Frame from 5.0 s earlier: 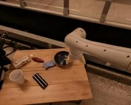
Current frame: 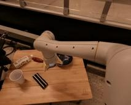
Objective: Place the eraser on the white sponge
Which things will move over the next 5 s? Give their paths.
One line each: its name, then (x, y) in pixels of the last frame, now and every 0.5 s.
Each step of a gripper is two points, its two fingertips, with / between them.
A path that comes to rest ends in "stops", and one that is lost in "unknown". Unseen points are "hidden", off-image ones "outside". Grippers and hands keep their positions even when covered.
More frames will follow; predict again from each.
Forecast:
robot's right gripper: (46, 70)/(61, 63) (44, 71)/(58, 63) (43, 71)/(57, 63) (43, 72)/(56, 64) (42, 73)/(55, 65) (41, 75)/(54, 66) (41, 76)/(53, 67) (40, 78)/(52, 68) (36, 76)/(49, 66) (32, 76)/(44, 67) (33, 77)/(45, 68)

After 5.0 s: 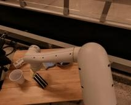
robot's right gripper: (33, 77)/(45, 68) (34, 78)/(46, 69) (31, 80)/(43, 71) (30, 82)/(40, 73) (33, 79)/(37, 75) (34, 76)/(36, 75) (33, 78)/(38, 74) (33, 78)/(37, 74) (33, 77)/(37, 73) (34, 76)/(36, 74) (33, 78)/(37, 74)

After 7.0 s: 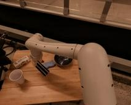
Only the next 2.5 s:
black eraser with white stripes: (42, 68) (43, 64) (51, 54) (50, 56) (50, 58) (50, 59)
robot's right gripper: (37, 64)/(37, 64) (38, 60)/(39, 60) (45, 50)/(46, 50) (48, 48)/(48, 48) (46, 53)/(47, 52) (45, 55)/(45, 55)

